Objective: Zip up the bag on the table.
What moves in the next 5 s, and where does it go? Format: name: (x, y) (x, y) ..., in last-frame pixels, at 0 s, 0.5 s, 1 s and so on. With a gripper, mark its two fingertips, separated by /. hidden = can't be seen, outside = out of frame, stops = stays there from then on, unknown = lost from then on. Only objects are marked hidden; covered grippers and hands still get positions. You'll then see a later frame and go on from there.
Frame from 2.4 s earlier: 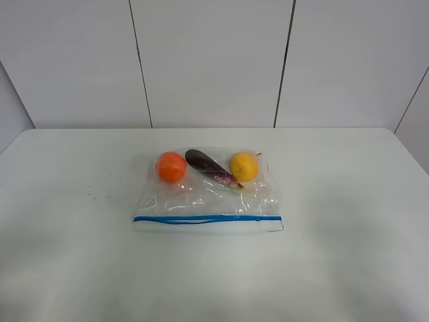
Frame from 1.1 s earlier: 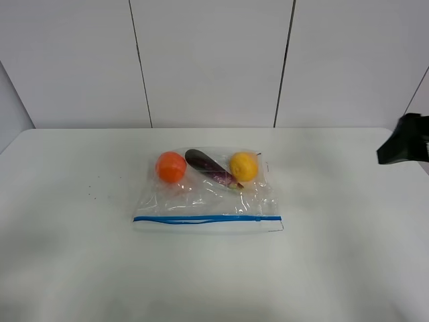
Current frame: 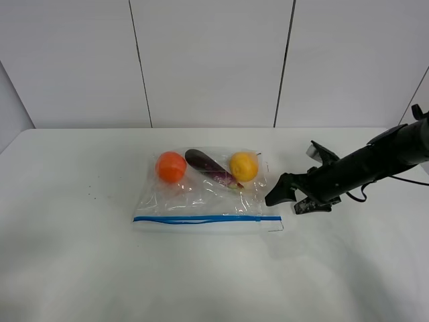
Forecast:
clear zip bag with blue zipper and produce inside: (208, 187) (208, 187) (208, 187) (206, 184) (204, 182) (202, 176) (199, 170) stops
right gripper: (267, 204)/(295, 211) (254, 199)/(278, 207) (252, 205)/(268, 210) (257, 212)/(259, 214) (256, 209)/(258, 212) (252, 198)/(254, 201) (249, 188)/(250, 192) stops

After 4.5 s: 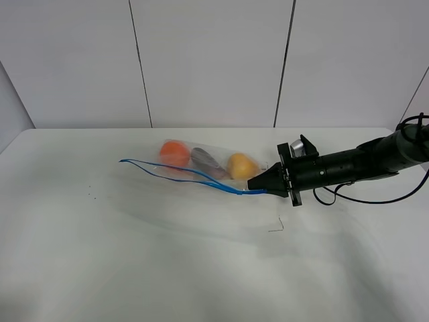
clear zip bag with blue zipper and produce inside: (199, 168) (199, 168) (199, 168) (200, 165) (200, 164) (200, 164) (200, 162) (200, 158) (202, 156) (206, 155) (207, 155)
left gripper: outside (14, 166)/(48, 144) (115, 171)/(143, 144) (215, 196)/(225, 175) (237, 195)/(243, 165) (241, 191)/(245, 175) (242, 185)/(245, 177) (241, 178)/(243, 174) (215, 161)/(216, 158) (184, 142)/(184, 139) (161, 134)/(162, 132)
right gripper: (248, 184)/(249, 188) (248, 184)/(249, 188) (247, 184)/(249, 188) (247, 179)/(248, 183) (247, 178)/(248, 182) (247, 178)/(248, 182) (247, 175)/(248, 179) (246, 170)/(246, 174) stops

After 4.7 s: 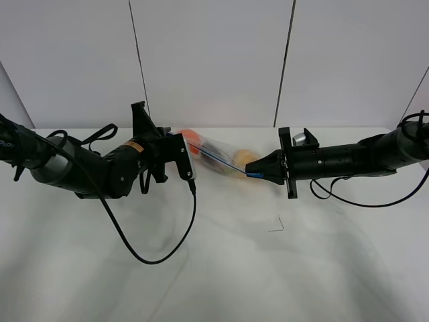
left gripper: (170, 134)/(170, 131) (155, 135)/(156, 132) (141, 136)/(141, 133) (113, 153)/(119, 137) (91, 154)/(106, 139) (67, 162)/(95, 158) (48, 183)/(82, 180) outside outside outside outside
right gripper: (245, 168)/(246, 172) (246, 172)/(247, 176) (247, 175)/(248, 180) stops

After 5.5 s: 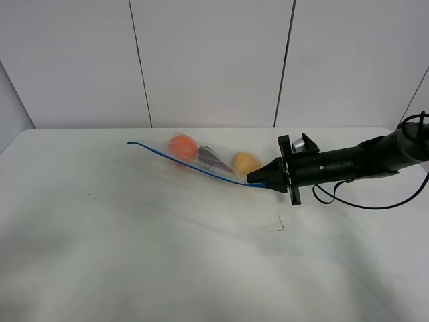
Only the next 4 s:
clear zip bag with blue zipper and produce inside: (202, 160) (202, 163) (203, 176) (204, 188) stops
right gripper: (247, 178)/(248, 182) (247, 178)/(250, 186) (254, 180)/(270, 194) (289, 175)/(324, 184) (334, 185)/(380, 183) (367, 233)/(416, 231) (389, 264)/(428, 267) outside outside

